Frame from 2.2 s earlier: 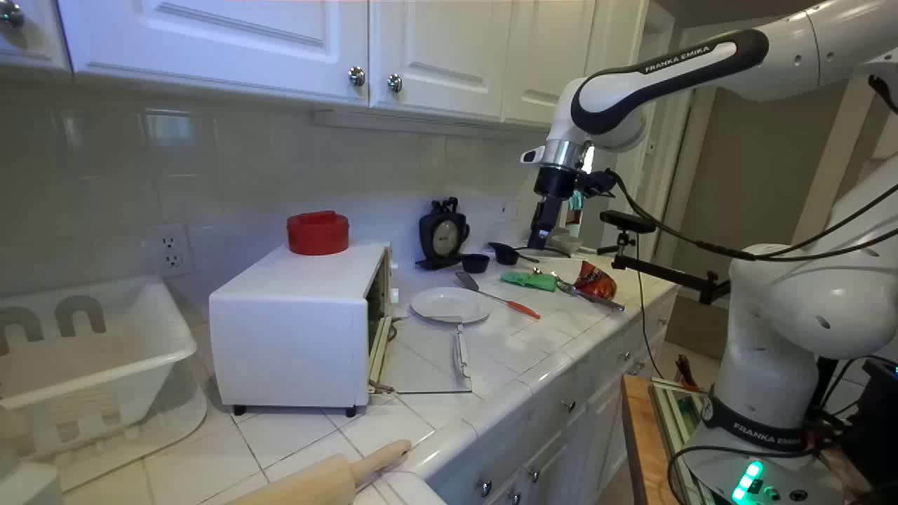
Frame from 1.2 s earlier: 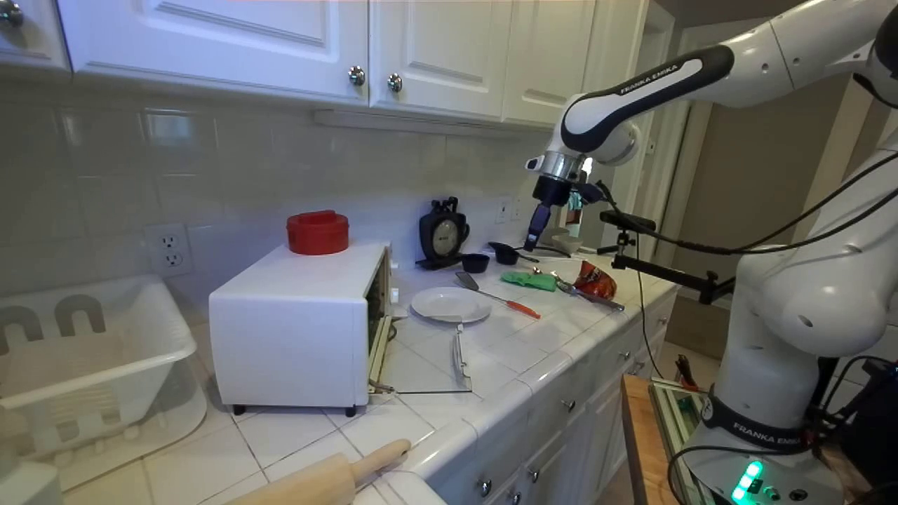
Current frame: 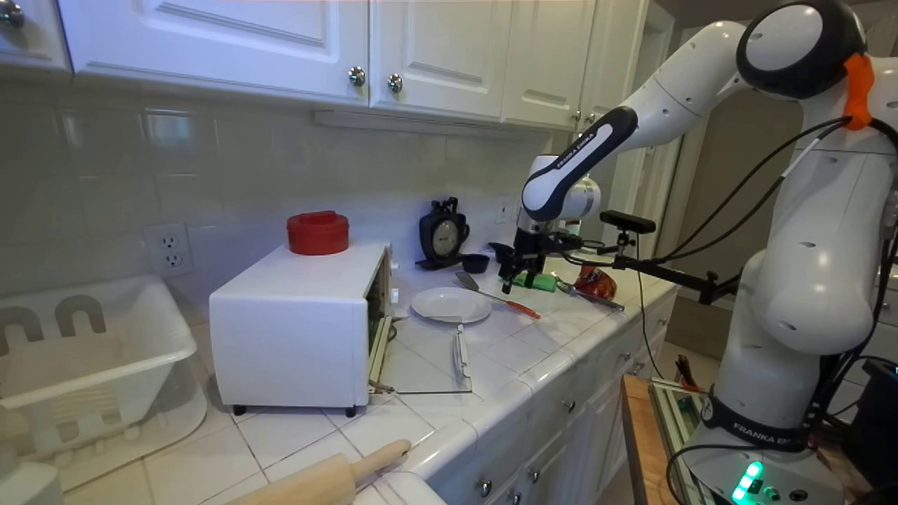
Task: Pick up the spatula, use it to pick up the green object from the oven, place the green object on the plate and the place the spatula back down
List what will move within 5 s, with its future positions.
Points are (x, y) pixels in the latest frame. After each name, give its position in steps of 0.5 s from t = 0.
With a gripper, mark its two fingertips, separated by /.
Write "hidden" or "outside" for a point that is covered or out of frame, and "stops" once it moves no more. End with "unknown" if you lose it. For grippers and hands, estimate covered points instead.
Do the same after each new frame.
metal spatula with orange handle: (495, 296) (495, 296) (495, 296) (495, 296) (495, 296) (493, 297) (492, 297) (491, 297) (500, 291) (508, 283) (516, 275)
gripper: (527, 286)/(507, 292) (533, 290)/(512, 296) (541, 295)/(521, 300) (536, 301)/(523, 305) (533, 305)/(523, 309) (527, 307)/(524, 309) (529, 308)/(523, 311) (527, 309)/(524, 311) (537, 300)/(535, 303) (551, 287)/(550, 291) (560, 277)/(560, 280)

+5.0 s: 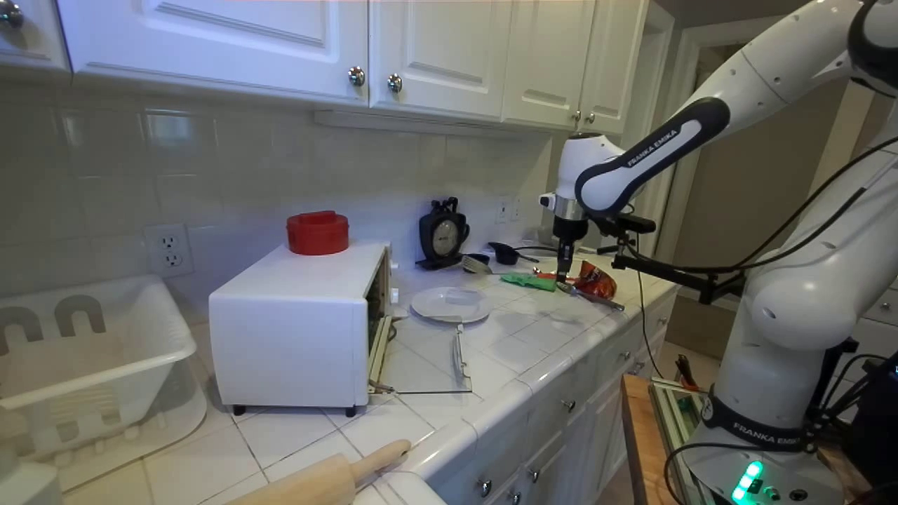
metal spatula with orange handle: (516, 275) (523, 277) (528, 281) (500, 287) (467, 293) (450, 297) (450, 297) (447, 303) (444, 303) (438, 305) (433, 305)
gripper: (560, 277)/(560, 280) (581, 266)/(583, 270) (582, 266)/(586, 270) (552, 263)/(556, 267) (519, 272)/(523, 276) (504, 279)/(506, 283) (504, 279)/(506, 283) (501, 282)/(504, 287) (496, 281)/(499, 285) (491, 282)/(494, 287) (483, 282)/(486, 286)

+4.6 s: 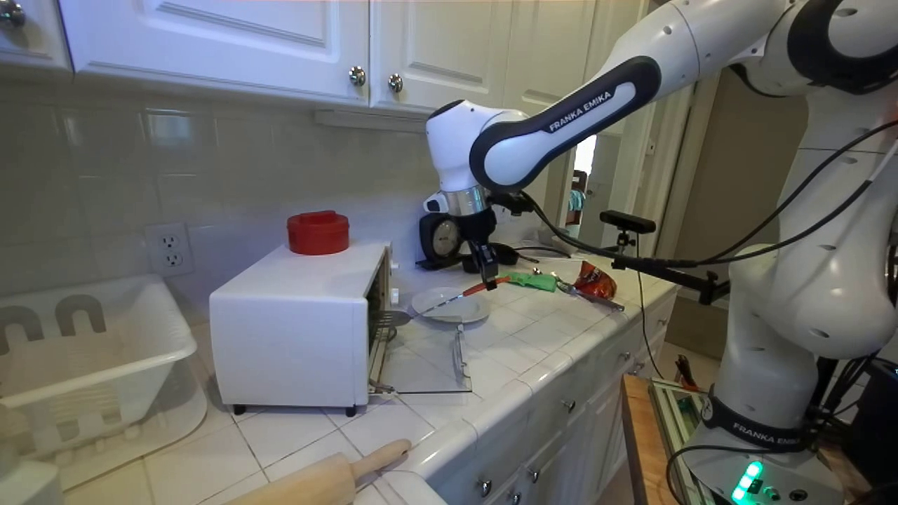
metal spatula with orange handle: (436, 306) (432, 305) (429, 305) (427, 306) (425, 305) (422, 305) (415, 306) stops
gripper: (489, 282)/(492, 287) (482, 282)/(485, 286) (480, 282)/(482, 286) (481, 280)/(483, 284) (484, 275)/(486, 279) (478, 275)/(480, 279) (465, 280)/(467, 283) stops

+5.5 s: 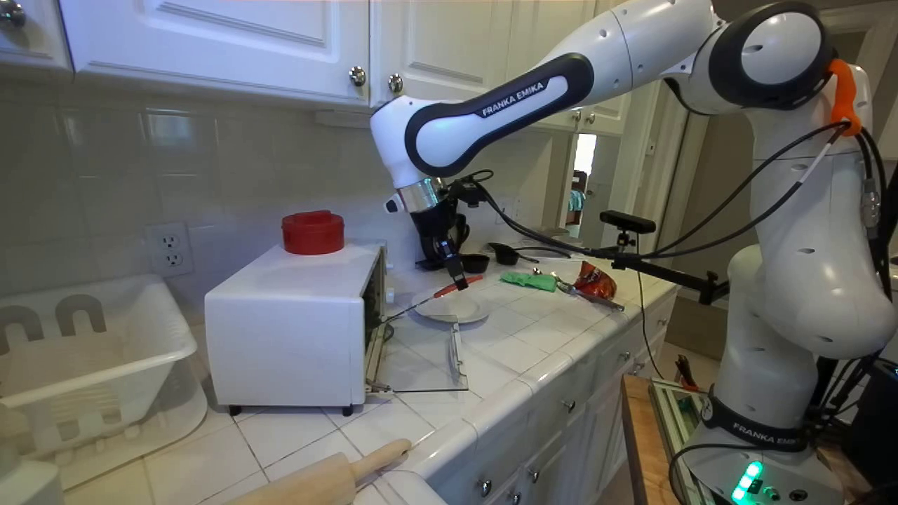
metal spatula with orange handle: (410, 309) (412, 308) (418, 306) (417, 304) (410, 304) (404, 305) (397, 306) (388, 308) (374, 310) (362, 311) (349, 312)
gripper: (462, 283)/(463, 287) (463, 283)/(465, 286) (470, 279)/(471, 282) (469, 278)/(471, 282) (462, 273)/(463, 277) (457, 278)/(459, 281) (451, 279)/(452, 283) (442, 284)/(443, 288) (428, 290)/(429, 294) (416, 295)/(416, 299) (405, 300)/(405, 305)

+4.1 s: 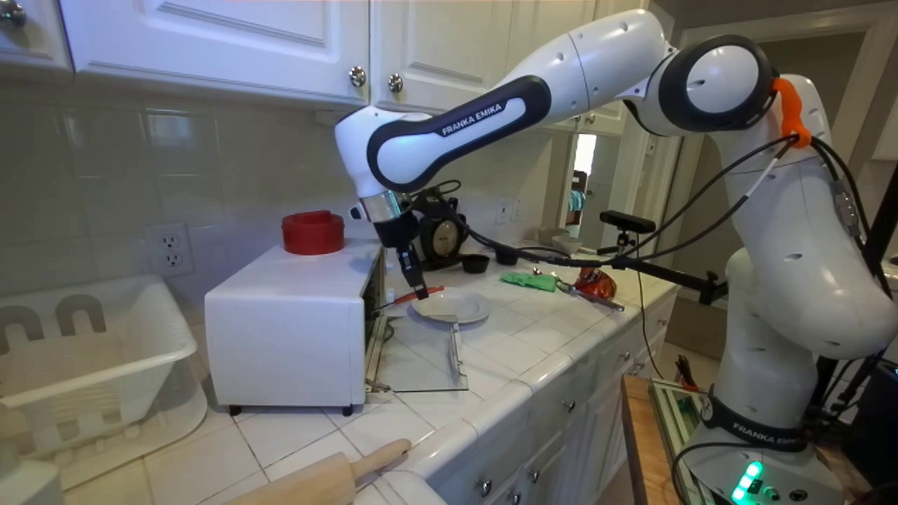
metal spatula with orange handle: (370, 310) (358, 311) (346, 312) (346, 312) (369, 310) (393, 308) (420, 303) (450, 297) (474, 295) (488, 289) (494, 287)
green packet: hidden hidden hidden hidden hidden hidden hidden (396, 295) (424, 289) (444, 278) (456, 276)
gripper: (424, 291)/(425, 296) (413, 296)/(413, 301) (402, 301)/(402, 306) (395, 304)/(395, 309) (406, 303)/(406, 308) (437, 299)/(438, 304) (471, 289)/(472, 294) (503, 285)/(505, 290) (529, 290)/(529, 294) (539, 284)/(538, 287) (539, 284)/(537, 287)

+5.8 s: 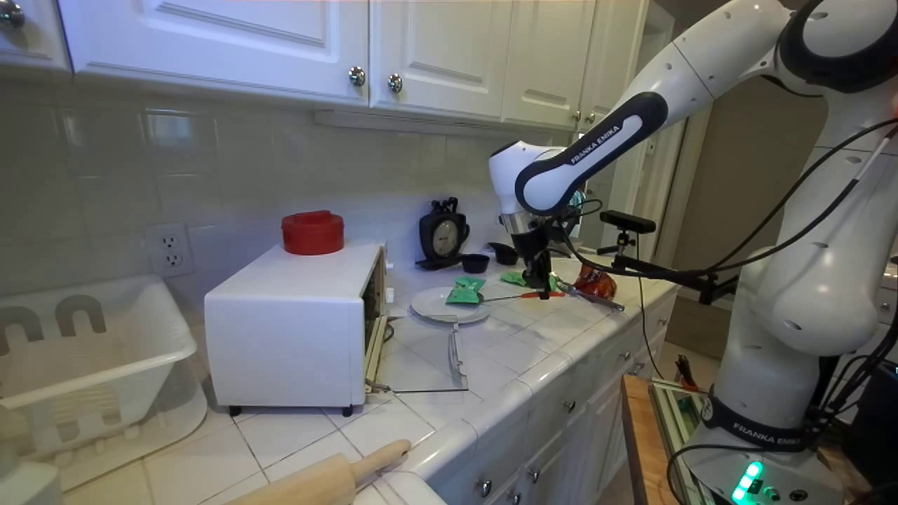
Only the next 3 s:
metal spatula with orange handle: (502, 297) (505, 289) (511, 282) (508, 281) (500, 286) (491, 291) (484, 296)
gripper: (547, 292)/(545, 297) (548, 283)/(546, 288) (552, 278)/(550, 284) (552, 280)/(549, 285) (538, 290)/(534, 293) (521, 306)/(517, 309) (519, 303)/(511, 310)

